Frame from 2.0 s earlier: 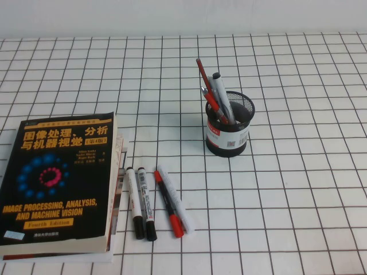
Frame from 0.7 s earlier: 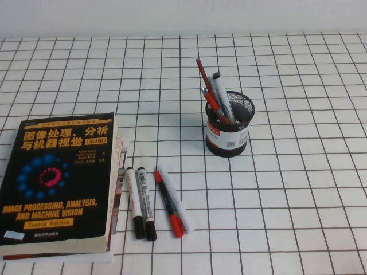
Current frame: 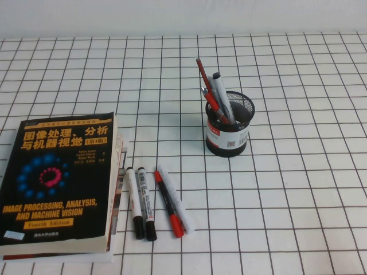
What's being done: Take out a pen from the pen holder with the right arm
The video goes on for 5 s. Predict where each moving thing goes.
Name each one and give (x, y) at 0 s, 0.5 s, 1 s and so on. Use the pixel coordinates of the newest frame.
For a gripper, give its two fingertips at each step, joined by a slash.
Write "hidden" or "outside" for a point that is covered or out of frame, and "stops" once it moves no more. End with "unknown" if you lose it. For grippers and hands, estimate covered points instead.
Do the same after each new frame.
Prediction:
red pencil with eraser: (216, 101) (216, 101) (216, 101) (216, 101) (216, 101) (216, 101) (216, 101) (216, 101) (217, 91) (219, 66) (217, 81)
black robot gripper: outside outside outside (321, 149)/(316, 123) (258, 136)/(255, 105) (194, 122)/(193, 89) (190, 117)/(188, 94) (185, 112)/(182, 99) (185, 98)/(181, 89) (191, 70)/(186, 58) (194, 63)/(191, 41)

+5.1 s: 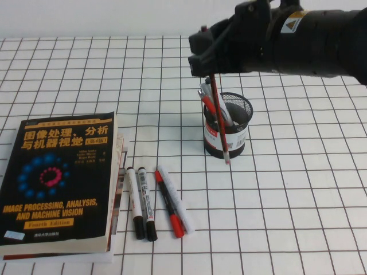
red pencil with eraser: (216, 95) (210, 198) (199, 198) (195, 199) (190, 201) (186, 202) stops
black robot gripper: (194, 69)/(192, 42) (181, 152)/(169, 139) (171, 159)/(155, 145) (168, 151)/(152, 140) (165, 143)/(149, 134) (162, 135)/(146, 129) (236, 170)/(227, 156) (323, 250)/(307, 215) outside outside outside

